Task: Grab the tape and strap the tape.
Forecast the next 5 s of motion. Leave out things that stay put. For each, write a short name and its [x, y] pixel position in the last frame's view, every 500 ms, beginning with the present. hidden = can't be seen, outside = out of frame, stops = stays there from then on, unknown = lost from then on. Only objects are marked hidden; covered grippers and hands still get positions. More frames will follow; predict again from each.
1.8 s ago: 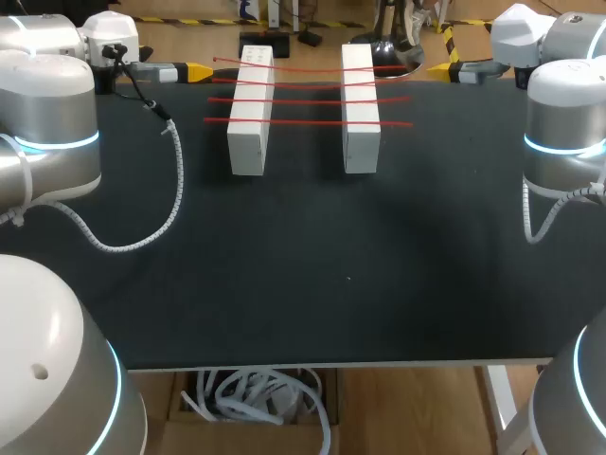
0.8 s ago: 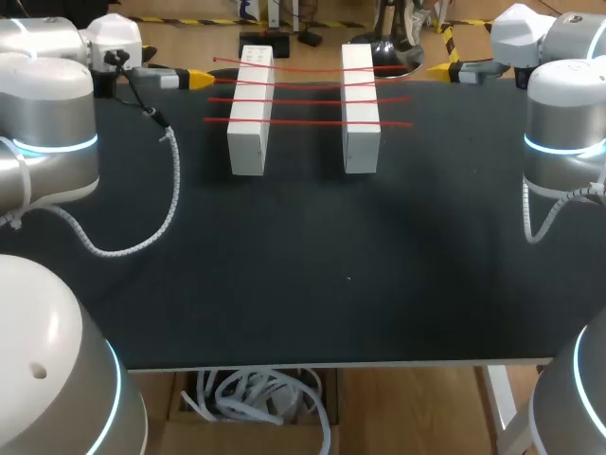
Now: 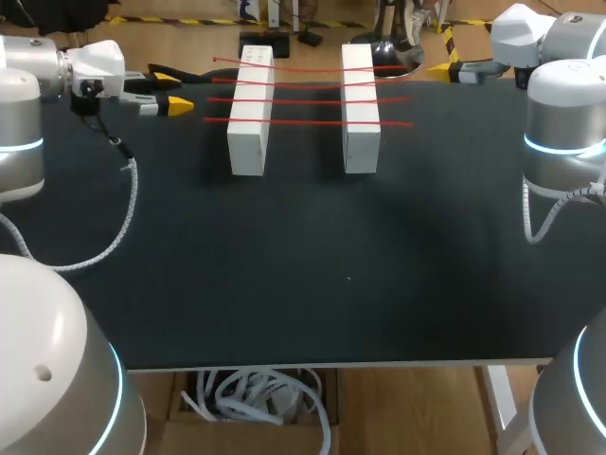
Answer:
robot's left gripper: [179, 93] [184, 100] [192, 112] [200, 118] stops

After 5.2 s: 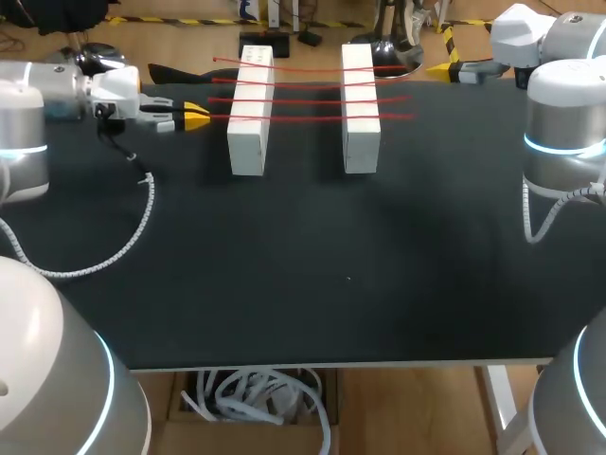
red cable tie: [311, 118] [312, 102] [313, 87] [318, 70] [328, 54] [338, 38] [343, 40] [358, 38] [372, 29] [378, 26] [380, 26]
robot's left gripper: [202, 116] [203, 95] [209, 69] [219, 52] [229, 42] [236, 35] [239, 36] [254, 29] [265, 22] [277, 21] [278, 21]

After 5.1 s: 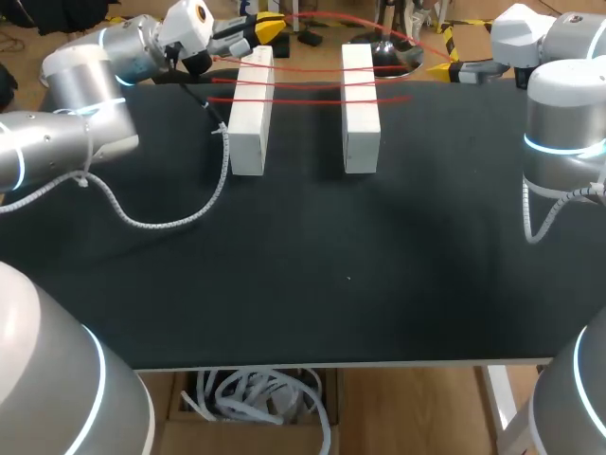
red cable tie: [380, 27] [380, 24] [381, 22] [381, 12] [381, 33] stops
robot's right gripper: [459, 50] [459, 50] [456, 49] [459, 39] [473, 47] [464, 42] [468, 45] [465, 43] [467, 48] [463, 62] [458, 65]

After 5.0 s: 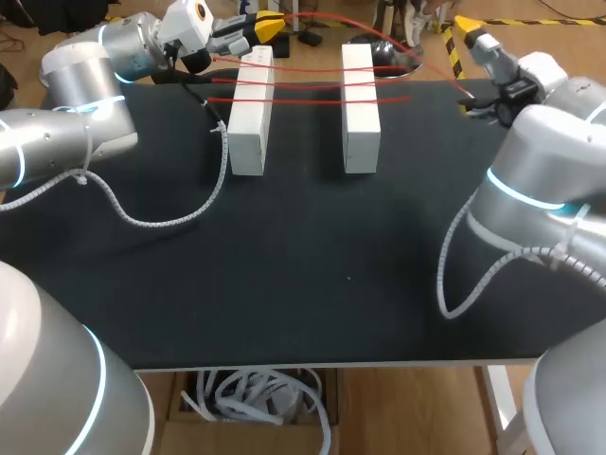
red cable tie: [383, 35] [384, 34] [384, 35] [385, 33] [386, 32] [387, 32] [387, 31] [388, 29] [387, 53] [385, 67] [384, 71]

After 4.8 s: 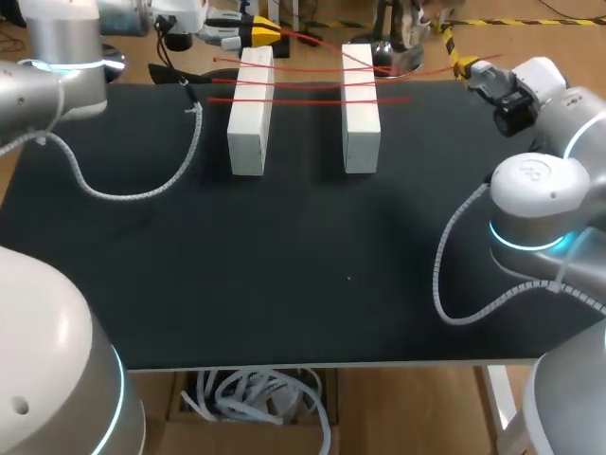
red cable tie: [383, 70] [384, 73] [386, 76] [387, 80] [389, 87] [389, 88] [391, 89] [388, 90] [389, 97] [392, 96] [395, 96]
robot's left gripper: [274, 31] [273, 31] [272, 35] [279, 41] [284, 42] [286, 41] [292, 33] [287, 44] [305, 44] [320, 28] [327, 25]

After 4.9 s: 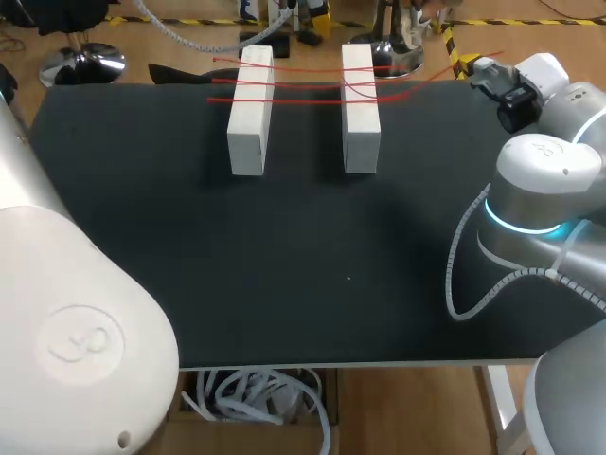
red cable tie: [395, 96] [396, 96] [398, 96] [400, 94] [401, 89] [399, 81] [398, 82] [396, 87] [395, 84] [394, 82] [391, 80]
robot's right gripper: [465, 66] [465, 66] [468, 70] [470, 59] [475, 51] [478, 43] [476, 50] [470, 51] [465, 47] stops

